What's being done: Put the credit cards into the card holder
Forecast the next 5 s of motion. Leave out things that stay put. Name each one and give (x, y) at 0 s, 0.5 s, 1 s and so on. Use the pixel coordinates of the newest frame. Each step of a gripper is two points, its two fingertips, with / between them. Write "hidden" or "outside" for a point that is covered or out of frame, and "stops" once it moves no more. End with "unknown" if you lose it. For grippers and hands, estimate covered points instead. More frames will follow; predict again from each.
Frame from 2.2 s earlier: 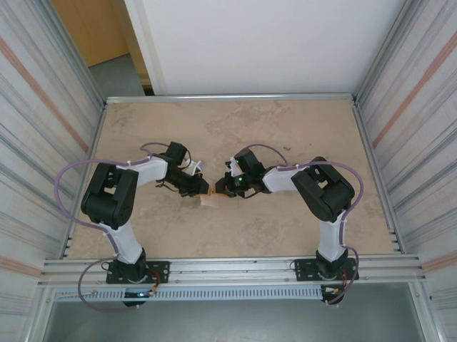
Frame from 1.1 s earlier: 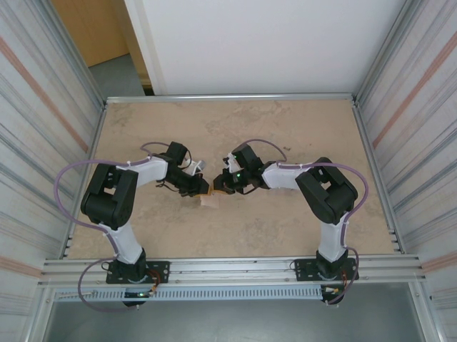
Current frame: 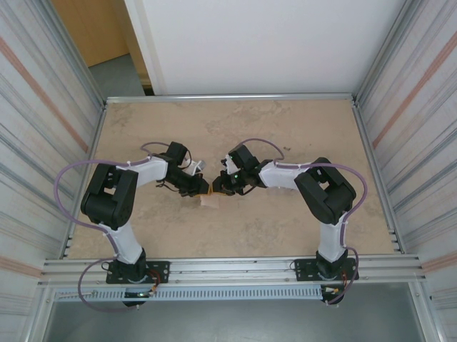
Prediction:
robot's left gripper: (209, 194)/(210, 194) (209, 194)/(210, 194) (209, 195)/(210, 194) (208, 195)/(209, 194) (208, 195)/(209, 194) (206, 195)/(208, 194) (201, 195)/(209, 193) (181, 176)/(199, 178) (145, 166)/(166, 169) (141, 157)/(163, 161) (148, 159)/(170, 162)
robot's right gripper: (212, 191)/(214, 191) (212, 192)/(214, 192) (212, 192)/(213, 192) (212, 192)/(212, 192) (212, 193)/(212, 193) (211, 194)/(211, 194) (217, 188)/(219, 188) (252, 156)/(267, 156) (291, 155)/(317, 158) (305, 158)/(330, 161) (311, 159)/(335, 162)

